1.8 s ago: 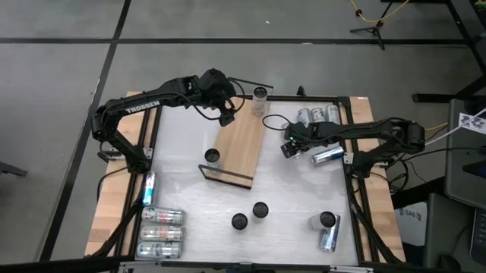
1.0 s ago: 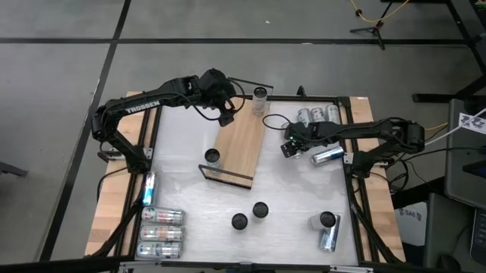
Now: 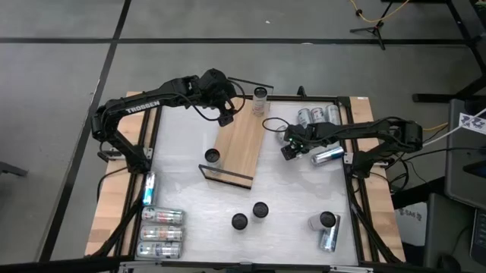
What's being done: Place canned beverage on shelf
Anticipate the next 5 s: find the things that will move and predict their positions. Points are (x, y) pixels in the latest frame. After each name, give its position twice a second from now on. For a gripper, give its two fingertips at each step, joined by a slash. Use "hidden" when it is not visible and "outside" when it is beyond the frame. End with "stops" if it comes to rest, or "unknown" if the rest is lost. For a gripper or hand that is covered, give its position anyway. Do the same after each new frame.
clear bottle with black cap: (289, 143) (289, 143) (279, 138) (269, 134) (259, 130) (253, 130) stops
robot's left gripper: (231, 95)/(237, 110) (231, 95)/(237, 110) (231, 94)/(236, 111) (225, 90)/(230, 108) (230, 95)/(233, 113) (236, 109)/(236, 127) (238, 112)/(237, 131) (241, 109)/(241, 128) (242, 109)/(242, 127) stops
robot's right gripper: (289, 152)/(302, 147) (289, 151)/(302, 145) (287, 151)/(296, 147) (278, 143)/(286, 139) (263, 142)/(268, 133) (256, 141)/(260, 130) (254, 138)/(258, 126) stops

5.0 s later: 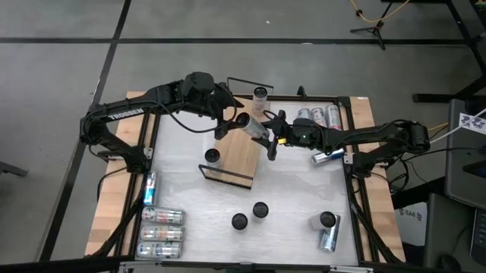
clear bottle with black cap: (253, 127) (253, 125) (253, 125) (253, 125) (252, 125) (248, 118) (240, 101) (236, 94) stops
robot's left gripper: (244, 107)/(245, 125) (246, 110)/(247, 128) (250, 115)/(250, 132) (253, 116)/(254, 133) (252, 117)/(254, 130) (246, 105)/(249, 117) (236, 90)/(240, 101) (232, 82)/(236, 93) (236, 91)/(240, 100) stops
robot's right gripper: (252, 136)/(256, 125) (252, 135)/(256, 123) (251, 134)/(255, 122) (251, 134)/(255, 122) (251, 136)/(256, 121) (257, 146)/(262, 131) (261, 148)/(265, 133) stops

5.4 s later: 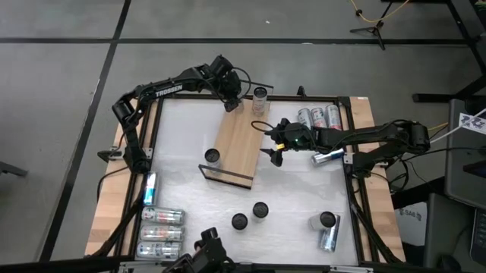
robot's left gripper: (236, 91)/(240, 101) (237, 88)/(242, 99) (238, 85)/(243, 96) (238, 84)/(243, 96) (238, 81)/(243, 93) (245, 86)/(249, 99) (254, 122)/(255, 138) (252, 172)/(248, 189) (245, 203)/(240, 224) (236, 205)/(236, 227) (238, 209)/(240, 230)

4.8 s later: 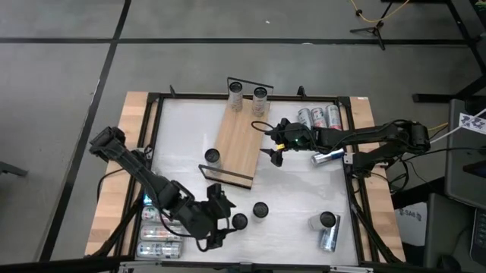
clear bottle with black cap: (239, 224) (239, 224) (239, 224) (239, 224) (240, 225) (239, 226) (238, 219) (232, 163) (231, 121) (234, 108) (234, 109)
robot's left gripper: (236, 207)/(237, 229) (240, 210)/(243, 231) (241, 213)/(244, 233) (241, 214)/(244, 234) (241, 215)/(244, 233) (239, 221)/(241, 235) (239, 208)/(239, 223) (231, 150)/(231, 166) (229, 106)/(231, 119) (235, 99)/(237, 110) (235, 104)/(237, 113)

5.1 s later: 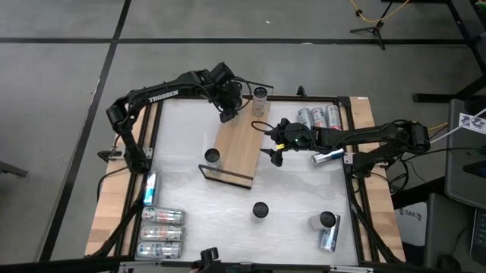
robot's left gripper: (235, 103)/(237, 113) (235, 104)/(237, 113) (232, 102)/(236, 114) (232, 101)/(236, 113) (231, 99)/(235, 112) (228, 94)/(232, 108) (221, 96)/(225, 111) (223, 123)/(223, 139) (232, 125)/(231, 142) stops
robot's right gripper: (261, 149)/(265, 134) (261, 149)/(265, 134) (261, 149)/(265, 134) (261, 149)/(265, 134) (261, 149)/(265, 134) (261, 149)/(265, 134) (261, 149)/(265, 134) (266, 160)/(267, 144) (277, 194)/(273, 174) (274, 210)/(267, 189) (268, 219)/(259, 200)

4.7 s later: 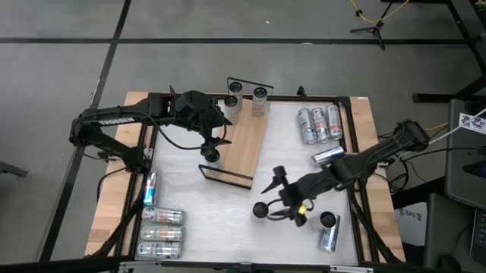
clear bottle with black cap: (260, 212) (260, 212) (258, 214) (256, 215) (256, 216) (256, 216) (256, 216) (257, 212) (267, 200) (270, 160) (264, 123)
robot's left gripper: (232, 125)/(231, 142) (232, 129)/(232, 146) (233, 135)/(231, 152) (233, 136)/(231, 153) (233, 136)/(231, 153) (233, 136)/(231, 153) (233, 136)/(231, 153) (233, 136)/(231, 153) (234, 135)/(232, 153) (237, 127)/(237, 145) (234, 117)/(237, 135)
robot's right gripper: (270, 215)/(262, 195) (266, 220)/(258, 202) (262, 219)/(253, 201) (262, 218)/(253, 200) (262, 220)/(252, 202) (263, 223)/(253, 206) (259, 224)/(250, 207) (257, 221)/(250, 208) (270, 208)/(266, 195) (273, 157)/(276, 143) (262, 121)/(271, 113)

